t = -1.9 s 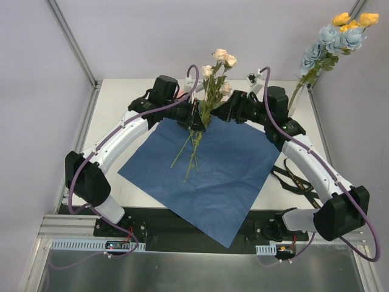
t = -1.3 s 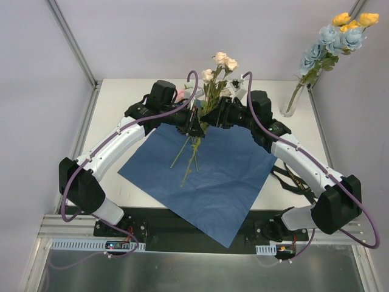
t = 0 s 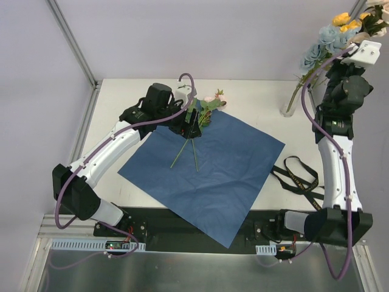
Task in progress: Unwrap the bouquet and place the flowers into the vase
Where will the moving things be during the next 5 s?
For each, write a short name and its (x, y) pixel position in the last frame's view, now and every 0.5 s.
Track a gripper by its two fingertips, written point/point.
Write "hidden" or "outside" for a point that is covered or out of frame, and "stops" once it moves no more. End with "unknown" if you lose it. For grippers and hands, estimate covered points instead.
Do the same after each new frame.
cream rose spray: (356, 46) (350, 40) (345, 38) (340, 38) (335, 36) (333, 34) (332, 31) (329, 27) (327, 28) (320, 36) (316, 45)
robot's right gripper: (349, 49)/(349, 49) (338, 38)/(338, 38) (332, 40)/(332, 40) (327, 41)/(327, 41) (324, 42)/(324, 42) (323, 42)/(324, 42) (324, 40)/(324, 40) (323, 35)/(323, 35) (320, 38)/(320, 38) (314, 48)/(315, 48) (310, 58)/(310, 58)

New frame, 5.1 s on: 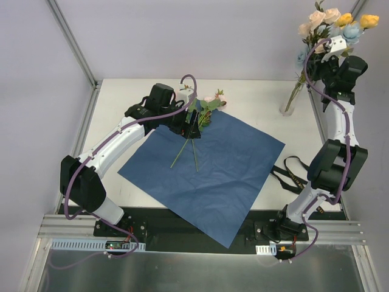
cream rose spray: (315, 47) (311, 56) (309, 60) (303, 58) (299, 55) stops
pale pink peony stem: (200, 125) (200, 125) (200, 125) (200, 125) (200, 125) (200, 125) (200, 125) (201, 126) (205, 117) (213, 101) (219, 107)
light blue flower stem: (323, 58) (324, 59) (326, 62) (320, 59) (313, 56) (311, 55) stops
yellow flower stem: (339, 54) (338, 54) (342, 58) (338, 59) (333, 59) stops
robot's left gripper: (188, 128)/(201, 135) (188, 128)/(201, 135) (188, 128)/(201, 136) (189, 129)/(202, 136) (189, 128)/(202, 136) (187, 128)/(200, 136) (182, 138)/(192, 142) (185, 147)/(189, 149) (185, 146)/(186, 146) (195, 131)/(196, 131) (197, 140)/(198, 140)
robot's right gripper: (308, 62)/(309, 62) (306, 70)/(306, 70) (305, 75)/(307, 75) (296, 80)/(301, 79) (289, 83)/(302, 81) (298, 78)/(316, 80) (259, 116)/(275, 120) (245, 139)/(259, 142) (240, 143)/(255, 146) (224, 127)/(236, 132) (212, 116)/(220, 120)

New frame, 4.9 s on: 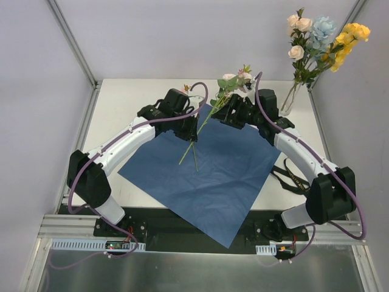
pale pink peony stem: (219, 107) (220, 108) (286, 62) (312, 44) (322, 37) (332, 31) (331, 36) (327, 42) (323, 48) (320, 52) (321, 52)
light blue flower stem: (310, 55) (310, 55) (310, 55) (310, 55) (309, 54) (309, 54) (306, 53) (305, 53) (303, 53) stops
robot's left gripper: (197, 139)/(197, 140) (198, 144)/(198, 145) (191, 139)/(203, 147) (189, 137)/(205, 148) stops
robot's right gripper: (212, 116)/(220, 121) (211, 114)/(211, 114) (250, 79)/(250, 79) (339, 43)/(340, 43) (328, 39)/(328, 39) (328, 30)/(328, 30) (323, 34)/(323, 34) (318, 45)/(318, 45) (315, 49)/(315, 49) (312, 55)/(312, 55) (310, 56)/(310, 56)

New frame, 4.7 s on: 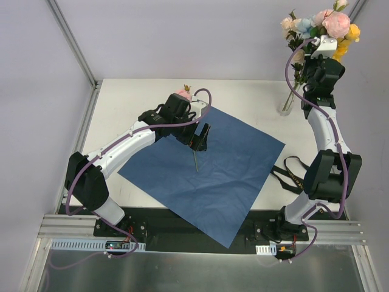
cream rose spray: (295, 56) (295, 55) (296, 54) (296, 54) (295, 54) (297, 56) (300, 58) stops
pale pink peony stem: (320, 54) (321, 51) (324, 47) (322, 51) (317, 60) (318, 65) (321, 69) (324, 72) stops
pink rose stem: (188, 122) (188, 122) (188, 122) (188, 122) (188, 122) (188, 122) (188, 122) (188, 122) (188, 122) (190, 120) (202, 109)
light blue flower stem: (301, 54) (301, 53) (302, 52) (303, 52) (303, 52) (305, 54) (309, 56) (312, 58) stops
yellow flower stem: (327, 61) (327, 63) (328, 63) (329, 63) (329, 63) (331, 62) (333, 62) stops
robot's left gripper: (191, 138)/(206, 148) (192, 138)/(207, 149) (192, 139)/(207, 149) (192, 139)/(208, 149) (192, 139)/(208, 149) (192, 140)/(207, 150) (192, 139)/(207, 149) (190, 137)/(205, 146) (190, 132)/(203, 133) (190, 140)/(194, 140) (195, 130)/(195, 130)
robot's right gripper: (312, 56)/(312, 56) (310, 56)/(310, 56) (316, 51)/(316, 51) (314, 53)/(314, 53) (307, 69)/(307, 69) (304, 74)/(308, 74) (297, 84)/(314, 85) (300, 106)/(317, 112) (257, 142)/(273, 147) (251, 151)/(267, 154) (248, 145)/(264, 147)

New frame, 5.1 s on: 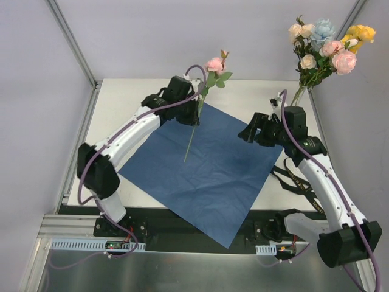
pink rose stem: (207, 99) (212, 106) (218, 114) (221, 112) (229, 110) (312, 66) (334, 45) (330, 40) (332, 41) (334, 44) (336, 46)
robot's left gripper: (199, 123)/(199, 123) (202, 140)/(203, 141) (206, 143)/(207, 143) (206, 144)/(206, 144) (202, 140)/(210, 147) (197, 136)/(209, 145) (194, 136)/(207, 146) stops
robot's right gripper: (239, 135)/(252, 138) (214, 118)/(221, 120) (215, 114)/(218, 116) (216, 115)/(218, 116) (222, 113)/(222, 113) (305, 75)/(305, 75) (325, 45)/(325, 45) (327, 35)/(327, 35) (326, 37)/(326, 37) (327, 43)/(328, 43) (331, 45)/(331, 45)

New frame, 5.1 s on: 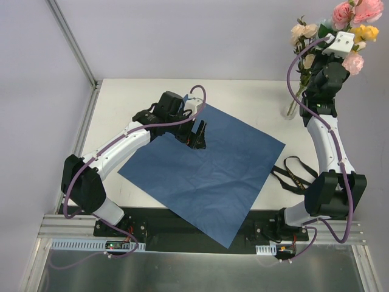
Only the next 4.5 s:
cream rose spray: (303, 61) (303, 62) (305, 55) (309, 51) (313, 50) (316, 49) (311, 55) (311, 54) (310, 56) (309, 57)
pale pink peony stem: (328, 72) (330, 72) (329, 67) (331, 65) (334, 64) (336, 64) stops
pink rose stem: (336, 47) (337, 46) (334, 48) (337, 43) (341, 37) (345, 31) (348, 29) (347, 36) (349, 28) (342, 38)
clear glass vase: (295, 102) (295, 103) (297, 98) (299, 96) (300, 95) (301, 95) (301, 97) stops
light blue flower stem: (314, 58) (314, 58) (315, 53) (318, 51) (321, 49) (324, 49) (322, 52) stops
yellow flower stem: (337, 62) (337, 62) (337, 58) (339, 57) (343, 57) stops
robot's right gripper: (332, 45)/(332, 45) (334, 46)/(334, 46) (330, 50)/(330, 50) (329, 50)/(329, 50) (338, 37)/(338, 37) (344, 33)/(344, 33) (343, 33)/(343, 33) (341, 40)/(341, 40) (345, 31)/(345, 31) (334, 42)/(334, 42)

